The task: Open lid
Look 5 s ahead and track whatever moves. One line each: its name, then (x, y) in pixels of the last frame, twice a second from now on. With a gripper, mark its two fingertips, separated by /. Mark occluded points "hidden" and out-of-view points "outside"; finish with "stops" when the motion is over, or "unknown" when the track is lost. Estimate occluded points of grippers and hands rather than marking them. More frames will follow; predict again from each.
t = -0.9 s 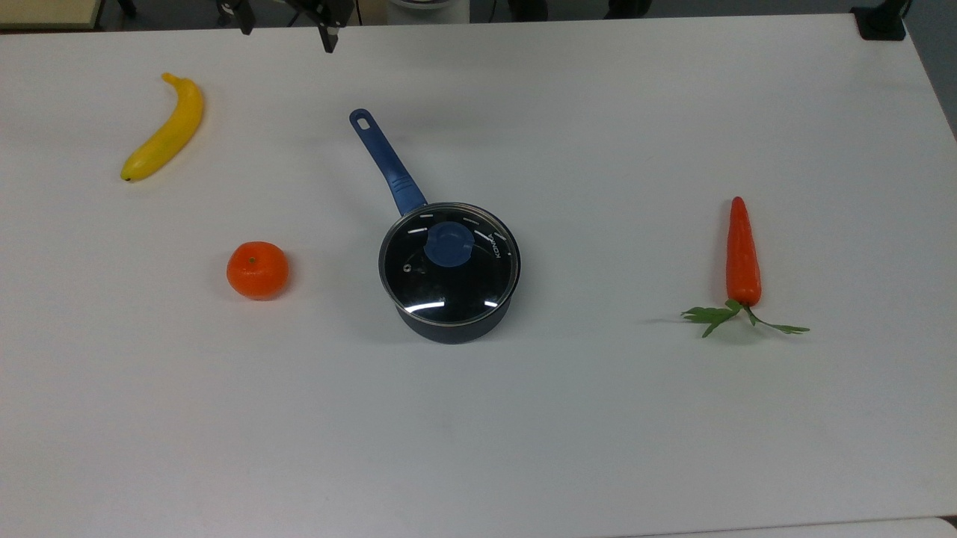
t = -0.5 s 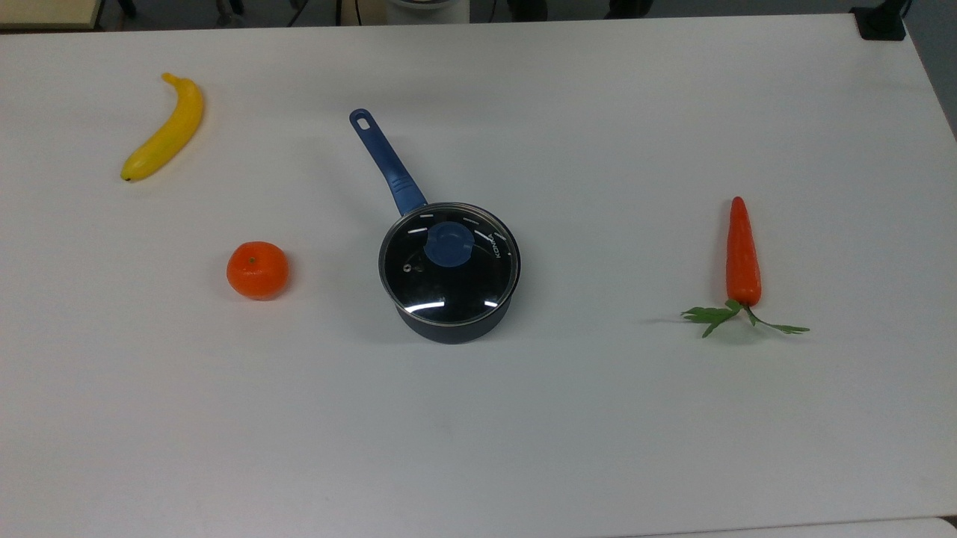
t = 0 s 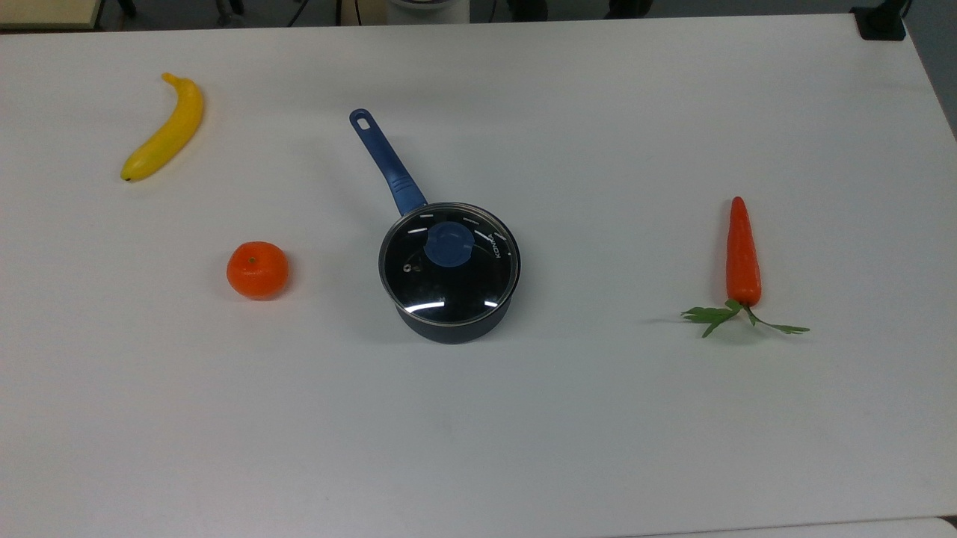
glass lid with blue knob: (449, 263) (449, 263) (449, 263) (449, 263) (449, 263) (449, 263) (445, 258) (394, 208) (320, 161) (284, 164) (286, 179)
gripper: outside outside/(317, 6) (322, 128)/(392, 144) (388, 216)/(458, 233) (423, 235)/(492, 249) (428, 244)/(473, 253) (427, 244)/(473, 251) (375, 181)/(421, 190) (283, 136)/(325, 144) (256, 144)/(295, 150) (264, 161)/(301, 167)

